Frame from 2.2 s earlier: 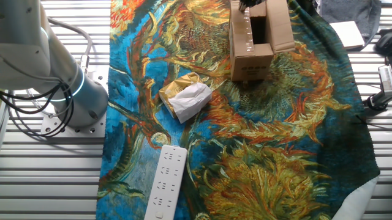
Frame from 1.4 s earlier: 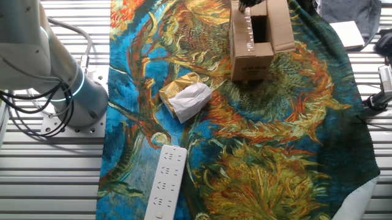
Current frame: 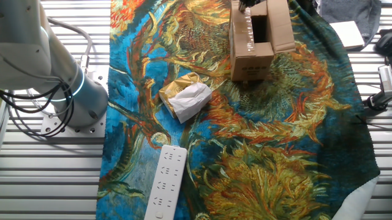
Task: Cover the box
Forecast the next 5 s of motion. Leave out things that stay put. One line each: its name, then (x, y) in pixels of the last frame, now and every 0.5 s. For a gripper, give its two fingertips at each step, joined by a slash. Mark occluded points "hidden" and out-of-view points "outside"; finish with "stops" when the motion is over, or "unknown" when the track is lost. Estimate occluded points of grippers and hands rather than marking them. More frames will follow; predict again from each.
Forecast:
gripper: (242, 11)/(242, 11) (242, 11)/(242, 11) (242, 11)/(242, 11) (242, 11)/(242, 11) (242, 11)/(242, 11) (242, 11)/(242, 11) (243, 3)/(243, 3) outside (287, 6)/(287, 6) (290, 12)/(290, 12) (296, 11)/(296, 11)

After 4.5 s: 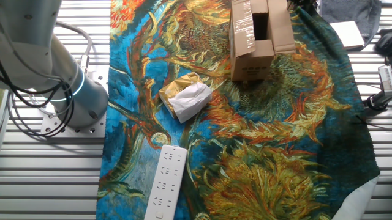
brown cardboard box: (258, 37) (258, 37) (258, 37) (257, 37) (254, 37) (252, 38) stops
gripper: (290, 11)/(290, 11) (294, 11)/(294, 11) (294, 13)/(294, 13) (287, 14)/(287, 14) (278, 9)/(278, 9) (271, 5)/(271, 5) (262, 9)/(262, 9) (256, 11)/(256, 12) (254, 8)/(260, 14) (251, 1)/(263, 16) outside/(262, 12)

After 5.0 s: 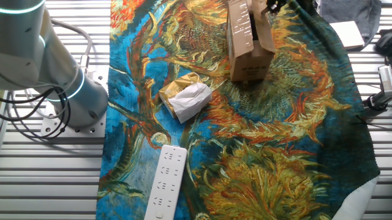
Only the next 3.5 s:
gripper: outside/(261, 12) outside/(256, 13) (243, 1)/(256, 12) (247, 9)/(254, 13) (251, 13)/(251, 13) stops

